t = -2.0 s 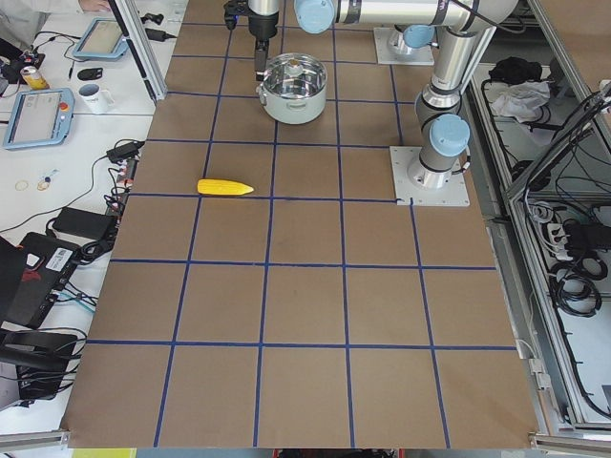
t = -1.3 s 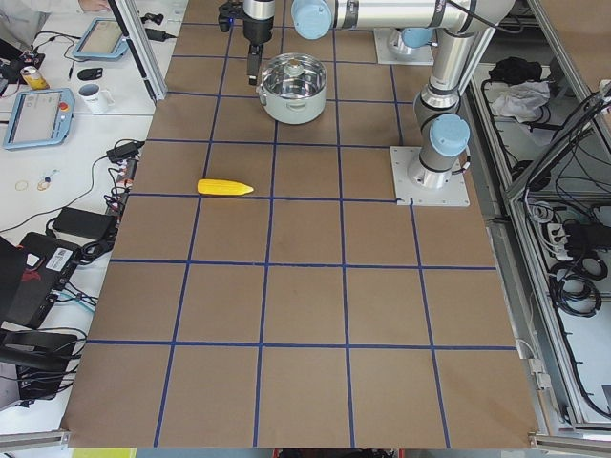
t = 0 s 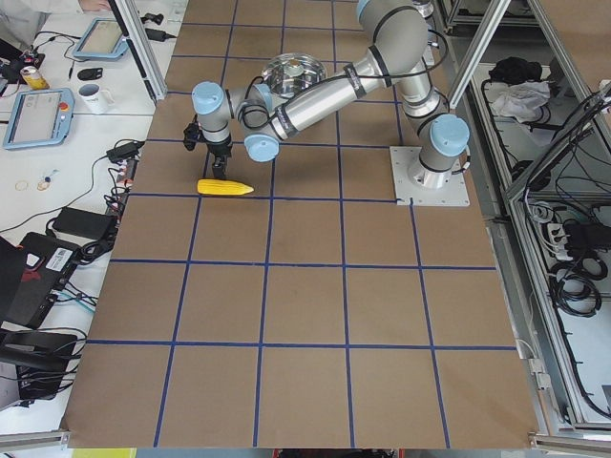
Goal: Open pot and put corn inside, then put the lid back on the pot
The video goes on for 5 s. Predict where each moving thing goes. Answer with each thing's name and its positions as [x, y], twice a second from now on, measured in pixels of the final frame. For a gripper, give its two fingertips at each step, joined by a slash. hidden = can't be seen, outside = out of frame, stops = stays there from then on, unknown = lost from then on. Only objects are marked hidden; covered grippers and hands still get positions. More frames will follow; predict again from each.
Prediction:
yellow corn cob: [224, 188] [224, 188] [224, 187] [224, 185] [226, 168] [228, 151] [234, 123] [246, 87] [247, 85] stops
robot's left gripper: [225, 181]/[229, 160] [226, 188]/[231, 167] [225, 195]/[231, 174] [225, 196]/[229, 180] [225, 192]/[228, 182] [225, 175]/[227, 165] [238, 126]/[237, 119] [250, 91]/[248, 84] stops

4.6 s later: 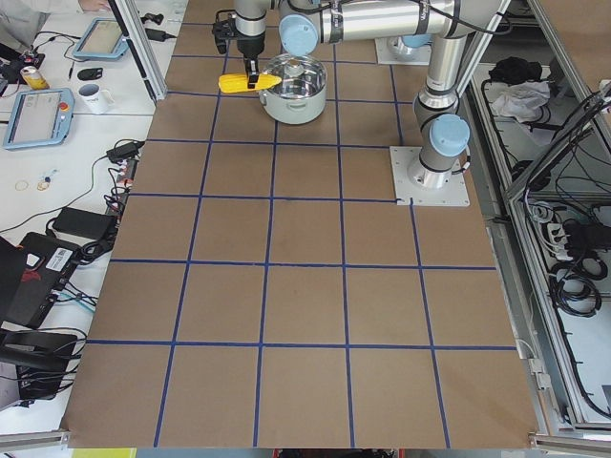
robot's right gripper: outside outside outside outside outside outside outside outside outside outside [272, 12]/[274, 0]

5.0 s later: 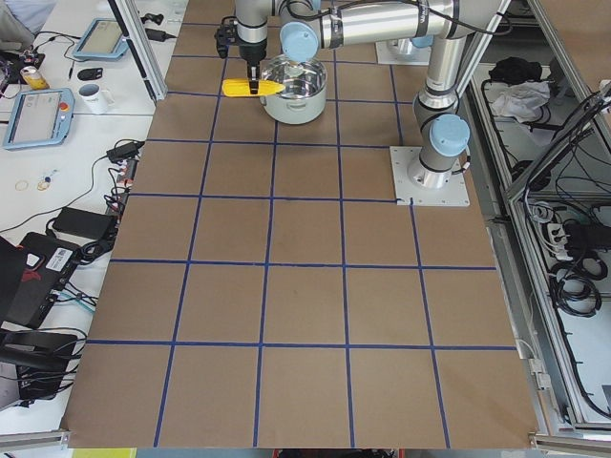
yellow corn cob: [253, 88] [253, 88] [254, 89] [254, 89] [254, 89] [255, 88] [262, 83] [274, 76] [285, 68] [293, 69] [296, 76]
glass pot lid: [294, 74] [294, 74] [294, 74] [294, 72] [293, 64] [292, 55] hidden hidden hidden hidden hidden
robot's left gripper: [254, 95]/[254, 88] [254, 96]/[254, 89] [256, 97]/[255, 90] [256, 97]/[255, 90] [256, 97]/[255, 90] [256, 96]/[256, 89] [260, 95]/[259, 88] [275, 85]/[273, 79] [287, 75]/[286, 69] [296, 75]/[296, 70] [298, 80]/[298, 74]
robot's right gripper: [272, 12]/[274, 0] [283, 53]/[285, 40] [291, 71]/[292, 57] [292, 75]/[293, 61] [292, 74]/[292, 66] [290, 64]/[290, 57] [281, 21]/[281, 14] outside outside stops

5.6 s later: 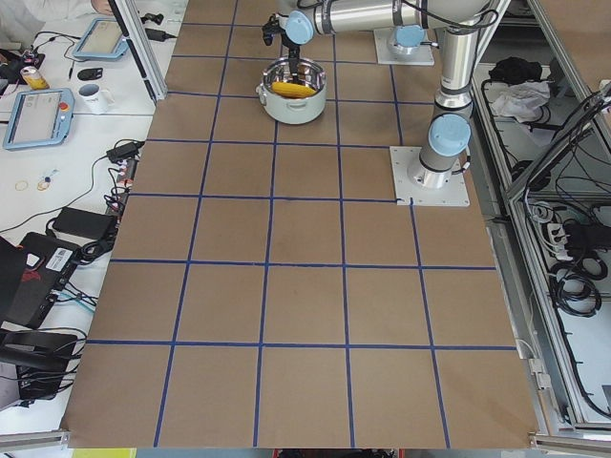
robot's left gripper: [296, 82]/[296, 67] [274, 80]/[277, 64] [267, 82]/[271, 66] [266, 79]/[271, 63] [256, 97]/[259, 79] [248, 117]/[253, 98] [245, 118]/[251, 99] stops
robot's right gripper: outside outside outside outside [280, 22]/[281, 15] [283, 51]/[286, 44] [288, 67]/[291, 60] [290, 71]/[293, 63] stops

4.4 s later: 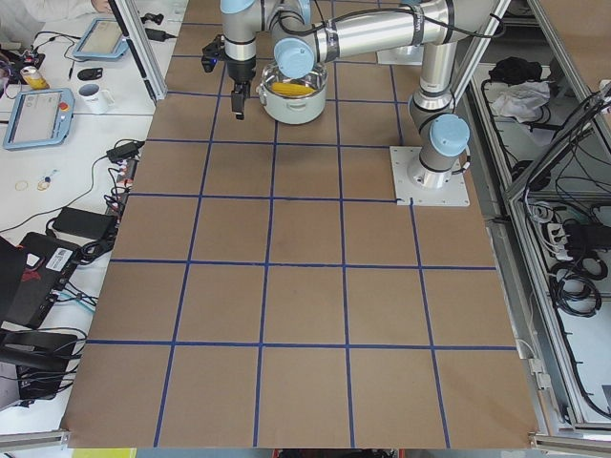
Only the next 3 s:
robot's right gripper: [291, 73]/[294, 65] [290, 73]/[294, 63] [288, 72]/[294, 58] [276, 50]/[279, 37] outside outside outside

